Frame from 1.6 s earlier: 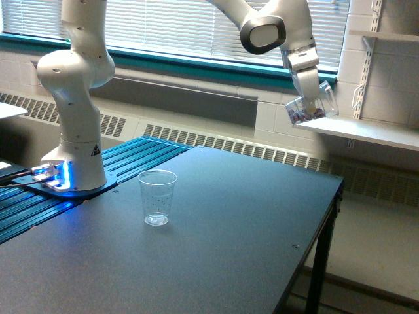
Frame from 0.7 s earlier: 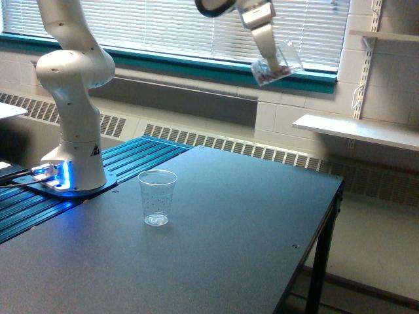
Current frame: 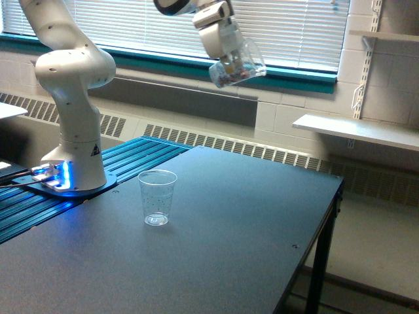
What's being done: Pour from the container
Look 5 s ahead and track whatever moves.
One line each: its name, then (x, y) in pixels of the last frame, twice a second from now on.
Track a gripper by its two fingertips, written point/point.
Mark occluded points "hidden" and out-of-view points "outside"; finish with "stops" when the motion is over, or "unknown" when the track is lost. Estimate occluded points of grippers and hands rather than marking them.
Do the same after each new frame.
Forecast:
clear plastic candy container: (238, 64) (211, 79) (186, 92) (175, 94) (175, 96) (179, 101) (183, 106) (189, 112) (197, 111) (192, 114) (177, 123)
wrapped peppermint candy: (245, 74) (218, 89) (192, 102) (180, 103) (179, 106) (182, 111) (186, 117) (191, 123) (199, 123) (193, 126) (177, 134)
wrapped peppermint candy: (243, 72) (216, 87) (192, 99) (181, 100) (181, 102) (184, 107) (189, 112) (195, 118) (203, 119) (198, 122) (183, 129)
wrapped peppermint candy: (238, 77) (210, 91) (184, 103) (175, 104) (174, 107) (178, 111) (182, 116) (187, 122) (195, 121) (189, 124) (174, 131)
wrapped peppermint candy: (232, 77) (205, 91) (179, 102) (170, 102) (170, 104) (173, 108) (178, 113) (183, 118) (191, 117) (185, 120) (170, 127)
wrapped peppermint candy: (235, 73) (208, 87) (184, 99) (176, 100) (175, 102) (179, 106) (183, 111) (189, 117) (197, 116) (191, 119) (176, 127)
wrapped peppermint candy: (229, 78) (203, 90) (179, 100) (171, 100) (172, 101) (176, 105) (180, 110) (186, 116) (194, 114) (188, 117) (174, 125)
wrapped peppermint candy: (224, 80) (197, 93) (172, 102) (164, 102) (165, 102) (169, 105) (174, 110) (180, 115) (188, 114) (182, 116) (167, 123)
wrapped peppermint candy: (228, 73) (202, 86) (178, 96) (171, 96) (172, 97) (175, 101) (180, 106) (186, 111) (194, 110) (189, 112) (175, 120)
wrapped peppermint candy: (222, 76) (195, 88) (172, 98) (165, 97) (166, 98) (170, 102) (175, 106) (181, 111) (189, 110) (184, 112) (170, 120)
gripper: (235, 69)/(236, 69) (207, 82)/(209, 81) (181, 96)/(183, 95) (170, 98)/(172, 97) (169, 99)/(171, 98) (179, 104)/(181, 102) (182, 109)/(184, 107) (182, 116)/(184, 114) (196, 116)/(198, 114) (193, 110)/(195, 108) (179, 120)/(182, 119)

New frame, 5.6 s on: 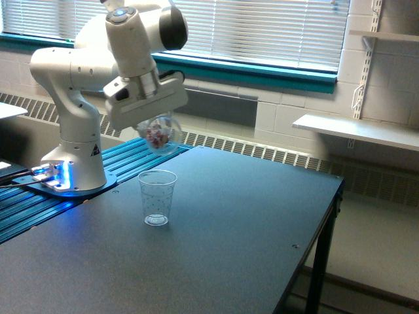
clear plastic candy container: (160, 133) (136, 134) (128, 146) (155, 146) (177, 136) (180, 121) (165, 126) (159, 131) (163, 138) (158, 140) (150, 141)
wrapped peppermint candy: (158, 143) (132, 148) (133, 226) (116, 262) (111, 271) stops
wrapped peppermint candy: (164, 139) (140, 143) (136, 224) (171, 247) stops
wrapped peppermint candy: (155, 141) (131, 143) (136, 211) (151, 233) stops
wrapped peppermint candy: (151, 137) (127, 139) (126, 160) (119, 243) (112, 259) stops
wrapped peppermint candy: (159, 137) (135, 138) (134, 160) (131, 237) (120, 253) stops
wrapped peppermint candy: (156, 134) (133, 134) (130, 156) (134, 222) stops
wrapped peppermint candy: (149, 132) (124, 132) (122, 148) (155, 176) (163, 215) (165, 220) stops
wrapped peppermint candy: (158, 129) (134, 129) (132, 147) (155, 153) (175, 145) (179, 129) (164, 132) (159, 138) (165, 147) (175, 178) (186, 213)
wrapped peppermint candy: (153, 129) (128, 128) (124, 144) (147, 151) (170, 142) (174, 127) (157, 130) (151, 136) (158, 144) (155, 157) (152, 180)
gripper: (156, 131)/(159, 130) (131, 130)/(134, 129) (125, 140)/(128, 140) (152, 146)/(155, 145) (173, 137)/(175, 136) (176, 118)/(178, 117) (159, 116)/(161, 115) (151, 134)/(153, 133) (158, 134)/(161, 133) (156, 135)/(159, 134) (147, 135)/(150, 134)

